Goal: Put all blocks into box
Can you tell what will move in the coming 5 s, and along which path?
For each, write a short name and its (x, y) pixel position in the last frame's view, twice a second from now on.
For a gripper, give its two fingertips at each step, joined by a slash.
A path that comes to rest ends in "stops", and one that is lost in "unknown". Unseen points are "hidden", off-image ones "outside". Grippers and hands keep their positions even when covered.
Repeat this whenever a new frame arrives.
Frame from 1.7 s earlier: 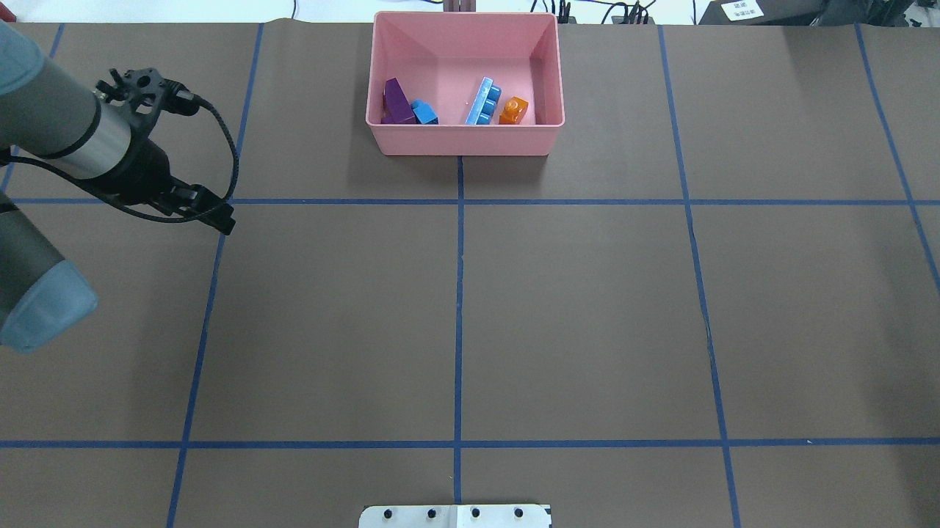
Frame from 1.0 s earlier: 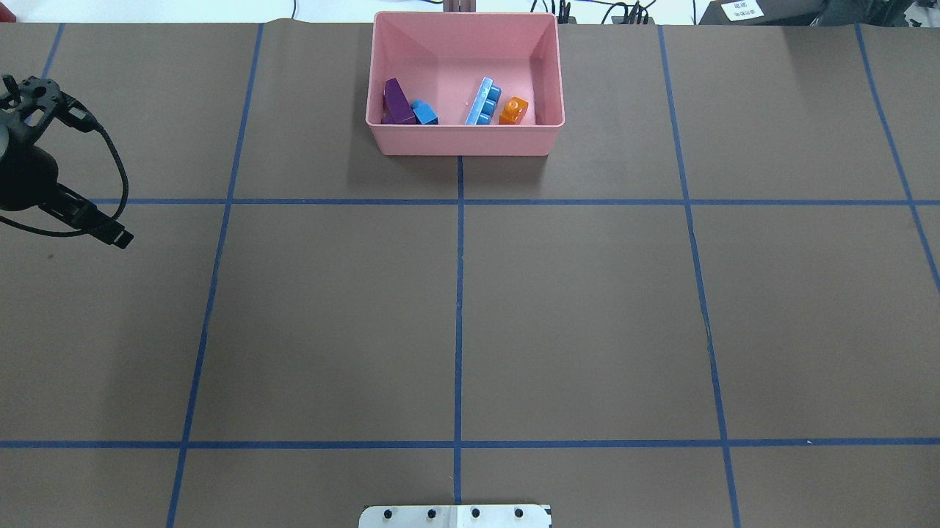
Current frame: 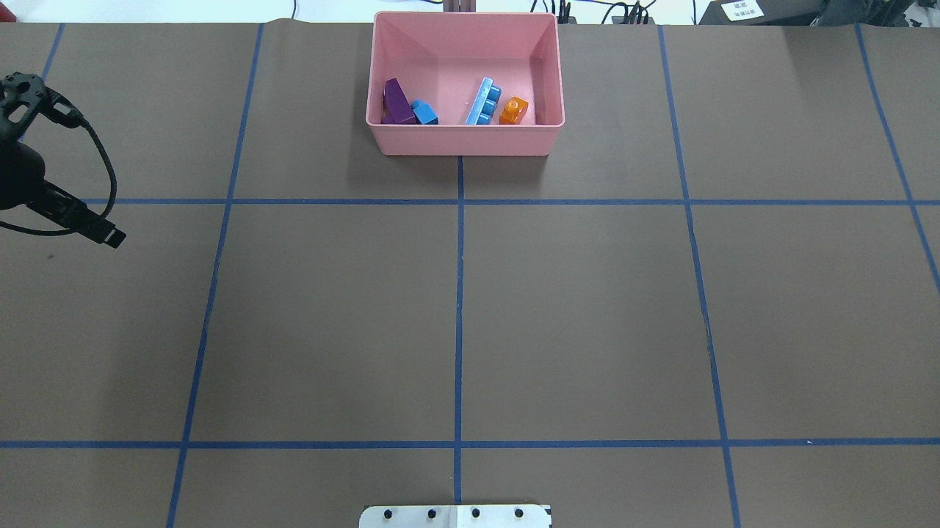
green block: hidden hidden hidden hidden hidden hidden hidden (836, 154) (714, 70) (567, 27) (483, 40)
robot's right gripper: outside outside outside outside outside outside (924, 276)/(939, 271) (824, 142)/(842, 141) (697, 56)/(719, 58) (552, 8)/(576, 14) (476, 20)/(498, 26)

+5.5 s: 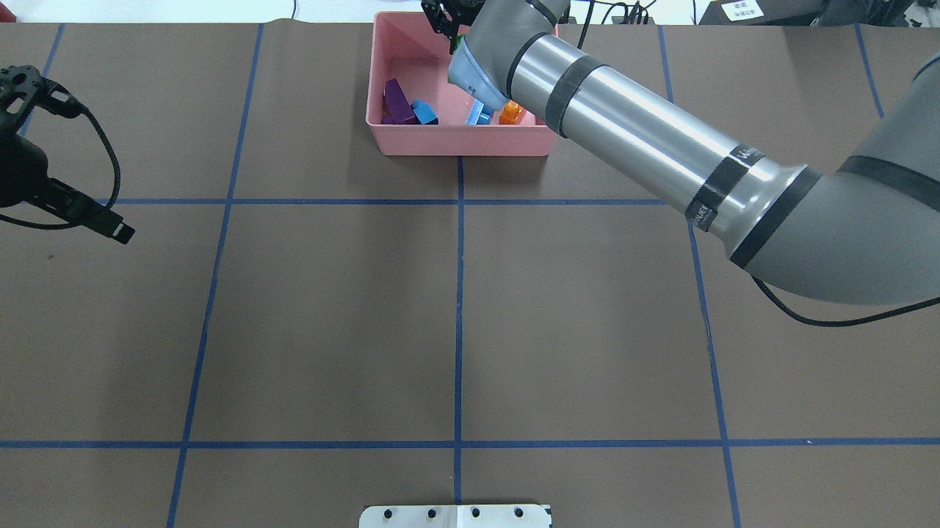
green block: (461, 48) hidden hidden hidden (460, 105) stops
robot's left gripper: (81, 212)/(129, 235) (81, 213)/(129, 236) (81, 213)/(129, 236) (79, 214)/(126, 237) (22, 204)/(72, 227) outside outside outside stops
robot's right gripper: (456, 52)/(476, 58) (453, 68)/(471, 75) (436, 65)/(468, 77) (418, 50)/(469, 68) (459, 52)/(517, 61) (583, 84)/(642, 89) (727, 111)/(787, 109) (865, 142)/(922, 133) outside outside outside

